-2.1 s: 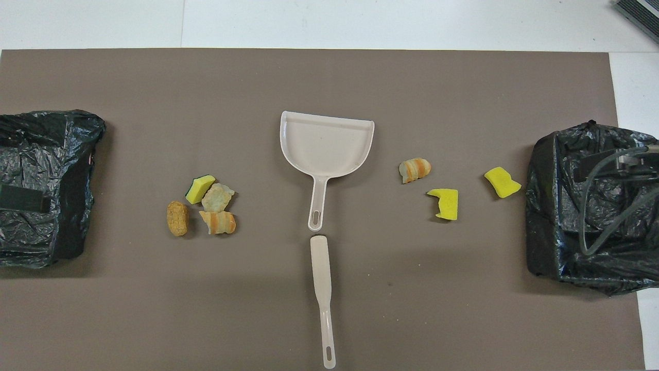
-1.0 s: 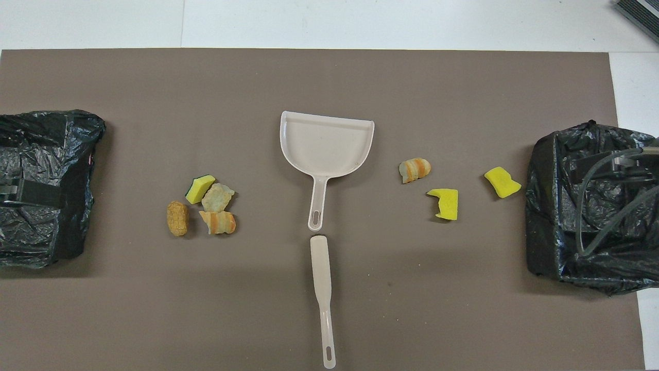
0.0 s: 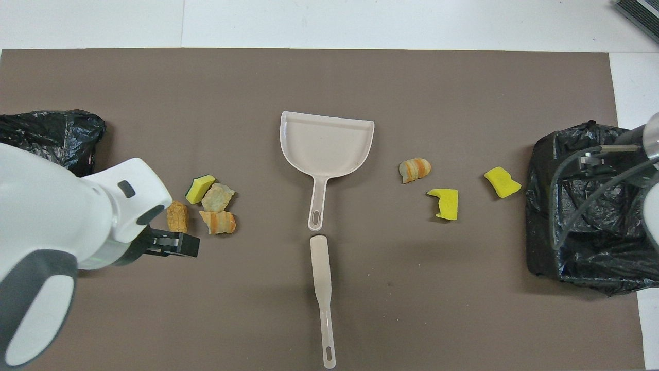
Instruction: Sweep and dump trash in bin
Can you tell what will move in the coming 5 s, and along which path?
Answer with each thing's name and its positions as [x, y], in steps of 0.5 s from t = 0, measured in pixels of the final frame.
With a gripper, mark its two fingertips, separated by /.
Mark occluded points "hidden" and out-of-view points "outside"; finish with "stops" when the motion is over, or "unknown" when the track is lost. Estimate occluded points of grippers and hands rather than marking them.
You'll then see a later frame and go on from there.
beige dustpan: [325, 155] [325, 155] [325, 155] [325, 155] [325, 155] [325, 155] [325, 155] [329, 155] [333, 152] [338, 145] [347, 154]
beige hand brush: [323, 297] [323, 297] [323, 297] [323, 297] [323, 297] [323, 298] [318, 302] [310, 310] [289, 321] [245, 316] [180, 279]
robot's left gripper: [184, 248]/[130, 243] [267, 276]/[217, 273] [324, 318]/[282, 313] [341, 320]/[302, 316] [343, 329]/[304, 326] [334, 330]/[310, 329] [323, 334]/[312, 332] [314, 344]/[303, 342] [291, 366]/[280, 364] [249, 366]/[236, 364] [189, 322]/[176, 324]
robot's right gripper: [605, 180]/[551, 178] [532, 158]/[485, 158] [480, 154]/[436, 153] [425, 162]/[384, 157] [378, 175]/[340, 164] [347, 188]/[310, 176] [336, 200]/[302, 191] [336, 204]/[309, 197] [331, 201]/[318, 198] [354, 190]/[341, 192] [400, 182]/[391, 193]

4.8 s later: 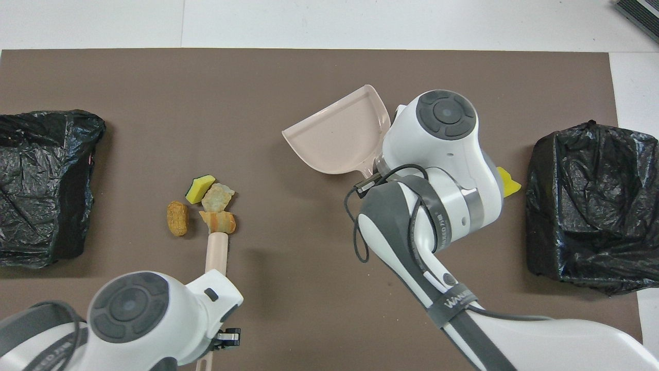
beige dustpan: [345, 139] [350, 171] [349, 193] [347, 205] [347, 209] [351, 219] [351, 220] [346, 220] [343, 213] [356, 207] [366, 206]
beige hand brush: [212, 301] [144, 253] [131, 238] [153, 229] [183, 227] [231, 224] [281, 239] [306, 244] [283, 248] [268, 274] [266, 291]
yellow and green sponge piece: [200, 189] [200, 189] [200, 189] [200, 188] [206, 186] [247, 180] [300, 189] [323, 191] [322, 184] [335, 177] [346, 175]
brown nugget: [177, 217] [177, 217] [177, 217] [180, 218] [204, 220] [251, 217] [302, 236] [319, 254] [310, 250] [304, 252] [291, 267]
pale bread chunk: [217, 198] [217, 198] [217, 198] [218, 198] [223, 196] [264, 190] [325, 232] [343, 242] [341, 238] [353, 233] [362, 233]
orange-striped bread piece: [218, 222] [218, 222] [218, 222] [219, 222] [227, 221] [275, 217] [318, 209] [340, 212] [341, 208] [353, 202] [363, 202]
robot's left gripper: [217, 343]/[203, 343] [157, 289]/[144, 292] [124, 267]/[112, 269] [160, 259]/[148, 260] [192, 257]/[181, 258] [237, 254]/[226, 255] [287, 268]/[277, 268] [316, 277]/[305, 277] [307, 276]/[296, 279] [280, 303]/[268, 308] [285, 315]/[274, 320]
robot's right gripper: [384, 184]/[372, 191] [409, 185]/[404, 198] [408, 196]/[407, 210] [400, 195]/[400, 208] [401, 200]/[401, 214] [406, 206]/[408, 219] [407, 206]/[409, 219] [402, 203]/[404, 216] [399, 199]/[401, 212] [412, 194]/[414, 208] [428, 191]/[429, 205]

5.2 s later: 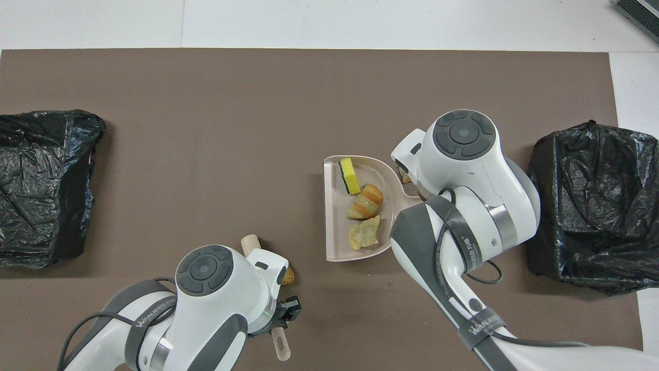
beige dustpan: [369, 206] [386, 227] [376, 237] [358, 238] [346, 231] [353, 221] [380, 205] [438, 186] [523, 178] [604, 197] [642, 207]
beige hand brush: [266, 295] [265, 300] [283, 292] [306, 280] [324, 276] [302, 279] [290, 284] [298, 294] [301, 295] [302, 290] [300, 287]
yellow and green sponge piece: [349, 175] [364, 201] [354, 212] [339, 213] [330, 203] [337, 190] [362, 171] [416, 151] [498, 141] [577, 161] [624, 172]
brown nugget: [285, 273] [283, 275] [294, 267] [318, 252] [337, 234] [338, 223] [365, 206] [423, 188] [507, 180] [586, 198] [623, 207]
pale bread chunk: [364, 233] [382, 254] [373, 262] [358, 263] [353, 256] [356, 245] [385, 229] [446, 211] [531, 203] [611, 223] [643, 237]
orange-striped bread piece: [366, 202] [383, 222] [373, 232] [358, 235] [356, 227] [361, 215] [389, 197] [448, 177] [531, 168] [611, 187] [650, 200]
robot's left gripper: [284, 322]/[273, 326] [284, 326]/[273, 332] [304, 317]/[294, 322] [327, 307]/[317, 311] [339, 309]/[329, 311] [320, 306]/[308, 309] [295, 321]/[282, 324] [311, 327]/[299, 328] [312, 325]/[301, 326] [312, 319]/[301, 320] [311, 316]/[298, 317]
robot's right gripper: [430, 197]/[431, 211] [446, 213]/[448, 227] [430, 223]/[433, 237] [416, 224]/[418, 237] [401, 225]/[402, 238] [409, 214]/[410, 227] [434, 193]/[435, 207] [501, 166]/[504, 180] [592, 156]/[596, 171] outside outside

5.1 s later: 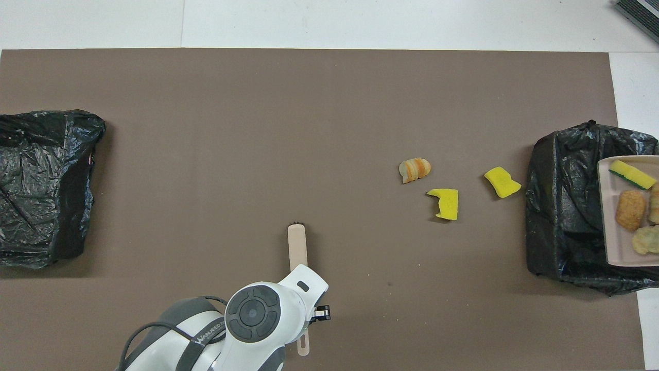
beige dustpan: [649, 209] [653, 210] [651, 208] [626, 193] [572, 171] [512, 154] [443, 146] [371, 143] [317, 137] [314, 138] [311, 138]
yellow and green sponge piece: [632, 174] [604, 176] [584, 176] hidden hidden [584, 176] hidden [584, 176] stops
brown nugget: [630, 209] [584, 204] [567, 200] hidden hidden [567, 200] hidden [567, 200] stops
pale bread chunk: [649, 240] [612, 250] [599, 259] stops
orange-striped bread piece: [657, 203] [618, 209] [587, 214] hidden hidden [587, 214] hidden [587, 214] stops
robot's left gripper: [313, 314]/[295, 317] [305, 280]/[266, 289] [247, 238]/[208, 250] [170, 225]/[127, 231] [110, 211]/[58, 216] [70, 218]/[9, 223] stops
robot's right gripper: outside outside outside outside [650, 207]/[640, 221] [555, 210]/[541, 217] [463, 200]/[448, 201] [377, 194]/[363, 193] [314, 184]/[301, 182] [315, 180]/[281, 173] [326, 212]/[288, 205]

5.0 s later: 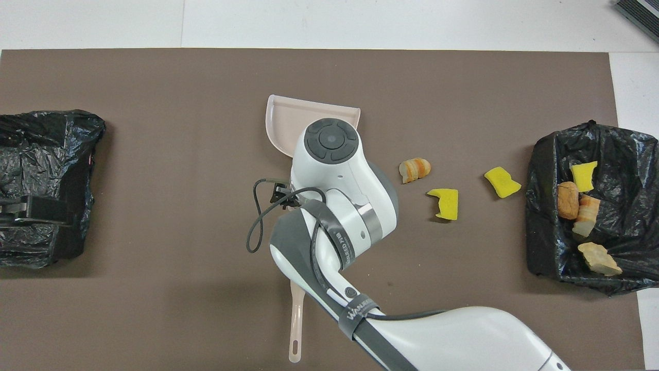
beige hand brush: [298, 292] [298, 292] [298, 292] [298, 292] [298, 292] [301, 291] [335, 279] [397, 247] [471, 217] [515, 205] [526, 200]
robot's right gripper: [326, 213]/[287, 207] [315, 277]/[274, 270] [327, 316]/[288, 309] [319, 336]/[285, 331] [314, 333]/[286, 329] [303, 331]/[292, 330] [325, 322]/[313, 320] [400, 292]/[387, 289] [477, 253]/[464, 252] [526, 237]/[512, 236] [534, 231]/[521, 231]

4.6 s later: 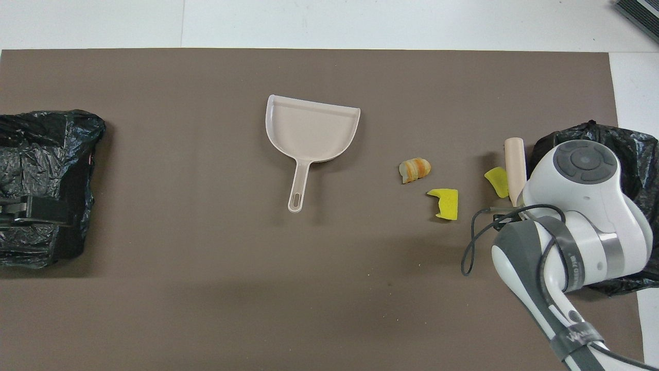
beige dustpan: [311, 138] [311, 138] [311, 138] [311, 138] [311, 138] [311, 138] [311, 138] [311, 138] [311, 138] [305, 128] [275, 128]
beige hand brush: [519, 203] [528, 199] [513, 201] [473, 205] [451, 203] [459, 195] [476, 193] [490, 201] [485, 209] [474, 211] [459, 213]
notched yellow sponge piece: [445, 203] [445, 203] [445, 203] [423, 204] [401, 206] [397, 206] stops
yellow sponge chunk: [502, 182] [503, 183] [494, 193] [458, 202] [435, 202] [440, 200] [441, 200] [441, 200] [441, 200] [439, 200] [431, 202]
robot's left gripper: [66, 217]/[5, 223] [66, 217]/[5, 223] [66, 217]/[5, 223] [66, 217]/[5, 223] [69, 217]/[8, 222] [179, 177]/[125, 174] [285, 167]/[240, 164] [314, 178]/[276, 174] [317, 191]/[286, 187] [299, 187]/[286, 185] [251, 169]/[239, 162]
robot's right gripper: [528, 235]/[515, 234] [536, 232]/[523, 231] [535, 232]/[523, 232] [481, 238]/[469, 238] [457, 239]/[445, 239] [471, 227]/[458, 227] [494, 231]/[482, 232] [508, 242]/[497, 244] [500, 246]/[489, 248] [492, 246]/[482, 248] [473, 249]/[462, 250]

